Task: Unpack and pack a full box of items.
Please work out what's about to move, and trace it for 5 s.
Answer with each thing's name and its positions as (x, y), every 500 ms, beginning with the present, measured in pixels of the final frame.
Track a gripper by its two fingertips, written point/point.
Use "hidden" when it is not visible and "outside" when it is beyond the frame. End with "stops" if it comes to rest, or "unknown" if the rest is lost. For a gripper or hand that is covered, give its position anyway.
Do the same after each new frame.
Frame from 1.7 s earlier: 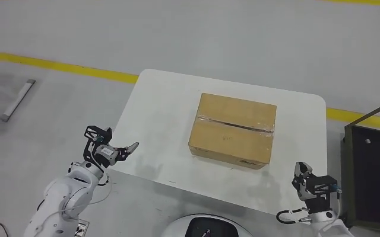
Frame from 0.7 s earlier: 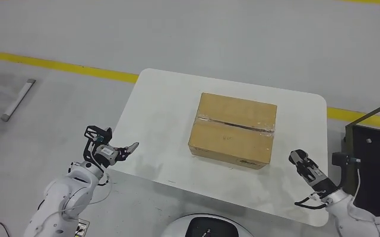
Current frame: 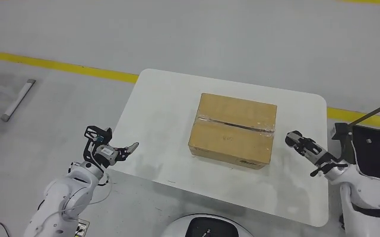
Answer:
clear packing tape strip: (236, 125) (236, 125) (236, 125) (233, 125) (233, 125) (232, 125) (231, 123) (231, 122) (231, 121) (230, 121) (224, 117)
robot's left gripper: (108, 130)/(140, 145) (108, 130)/(140, 145) (108, 130)/(140, 145) (108, 130)/(140, 145) (108, 130)/(140, 145) (108, 130)/(140, 145) (108, 130)/(140, 145) (108, 130)/(140, 145) (108, 130)/(140, 145) (113, 128)/(144, 144) (138, 120)/(166, 141)
robot's right gripper: (286, 133)/(286, 134) (280, 127)/(282, 130) (270, 127)/(274, 129) (268, 126)/(272, 127) (261, 129)/(265, 130) (261, 126)/(261, 126) (262, 119)/(263, 119) (253, 122)/(254, 122) (256, 114)/(256, 114) (253, 114)/(253, 114) (238, 106)/(238, 106)

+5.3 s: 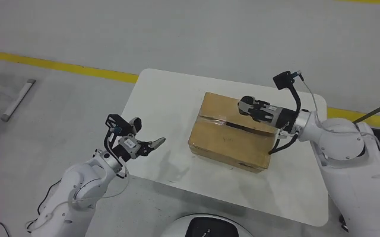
clear packing tape strip: (223, 117) (220, 116) (218, 115) (216, 114) (215, 113) (213, 113) (209, 112) (205, 111) stops
robot's left gripper: (138, 120)/(165, 141) (170, 123)/(194, 147) (174, 123)/(197, 147) (187, 125)/(210, 148) (193, 123)/(216, 146) (197, 121)/(221, 143) (192, 117)/(217, 134) (191, 111)/(218, 127) (203, 116)/(218, 124) (211, 117)/(215, 119) (212, 116)/(212, 116)
robot's right gripper: (236, 105)/(237, 105) (231, 102)/(231, 102) (222, 98)/(222, 98) (221, 98)/(221, 98) (219, 96)/(219, 96) (214, 95)/(214, 95) (202, 92)/(202, 92) (196, 94)/(196, 94) (197, 97)/(197, 97) stops

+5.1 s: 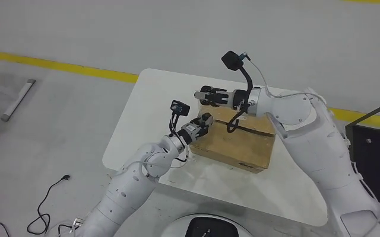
clear packing tape strip: (202, 113) (195, 112) (188, 110) (182, 110) (179, 109) (178, 112) (179, 117) (183, 117) (187, 118) hidden hidden
robot's left gripper: (212, 117)/(213, 117) (213, 119)/(213, 119) (201, 110)/(202, 110) (176, 110)/(176, 110) (167, 111)/(167, 111) (152, 113)/(174, 114) (143, 120)/(168, 121) (149, 120)/(175, 124) (147, 118)/(172, 124) (173, 127)/(198, 147) (173, 124)/(201, 144)
robot's right gripper: (193, 96)/(199, 96) (195, 77)/(203, 79) (224, 86)/(224, 86) (228, 109)/(228, 109) (228, 119)/(228, 119) (228, 121)/(228, 121) (228, 122)/(228, 123) (230, 122)/(230, 123) (231, 123)/(231, 123) (260, 104)/(260, 104) (283, 115)/(283, 115)

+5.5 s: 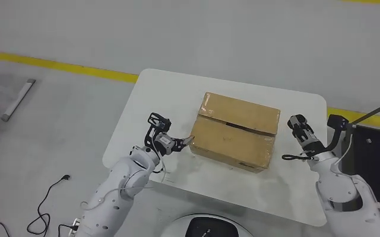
brown cardboard box: (234, 132) (234, 132) (234, 132) (235, 135) (235, 139) stops
robot's left gripper: (167, 121)/(195, 139) (169, 123)/(177, 127) (184, 132)/(184, 132) (194, 143)/(194, 143) (181, 147)/(192, 157) (151, 122)/(181, 138) (183, 110)/(211, 135) (196, 109)/(222, 139) (220, 113)/(238, 146) (218, 109)/(233, 142) (217, 106)/(229, 134)
robot's right gripper: (290, 116)/(290, 116) (282, 129)/(282, 129) (271, 134)/(271, 134) (270, 135)/(270, 135) (275, 141)/(276, 141) (294, 129)/(295, 130) (295, 127)/(295, 127) (288, 127)/(288, 127) stops

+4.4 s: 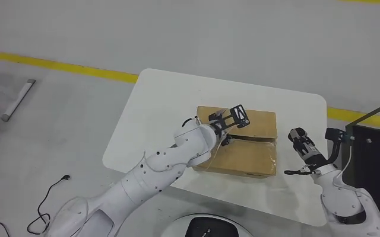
brown cardboard box: (235, 142) (235, 141) (234, 142) (234, 143) (234, 138) (234, 134) (234, 132) stops
robot's left gripper: (218, 109)/(234, 142) (217, 106)/(229, 136) (224, 117)/(225, 120) (223, 117)/(226, 123) (215, 79)/(231, 112) (208, 69)/(227, 100) (206, 74)/(228, 105) (207, 100)/(227, 134) (215, 120)/(229, 158) (215, 122)/(230, 161) (216, 125)/(230, 164)
robot's right gripper: (290, 130)/(290, 130) (289, 130)/(290, 130) (291, 128)/(291, 128) (298, 122)/(298, 122) (297, 118)/(297, 118) (275, 103)/(275, 103) (256, 97)/(256, 97) (252, 101)/(252, 101) (268, 131)/(268, 131) (265, 146)/(276, 137) (262, 153)/(271, 144)

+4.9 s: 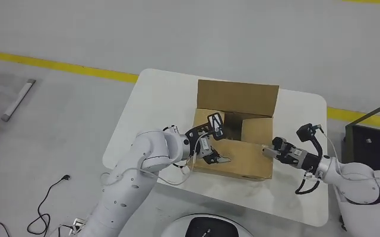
brown cardboard box: (233, 131) (230, 132) (230, 132) (230, 132) (230, 132) (230, 131) (229, 130) (229, 129) (229, 130) (229, 134) (228, 141)
robot's left gripper: (216, 124)/(230, 163) (216, 124)/(230, 164) (217, 125)/(233, 164) (215, 123)/(231, 162) (219, 122)/(233, 162) (220, 123)/(234, 163) (213, 107)/(233, 140) (223, 129)/(224, 130) (230, 145)/(231, 146) (222, 146)/(235, 178) (206, 132)/(225, 167)
robot's right gripper: (262, 152)/(273, 143) (268, 149)/(275, 139) (265, 144)/(267, 139) (262, 147)/(264, 143) (256, 167)/(259, 159) (255, 160)/(255, 160) (255, 162)/(255, 161) (255, 161)/(256, 160) (274, 156)/(290, 132) (254, 152)/(259, 147) (245, 179)/(245, 179)

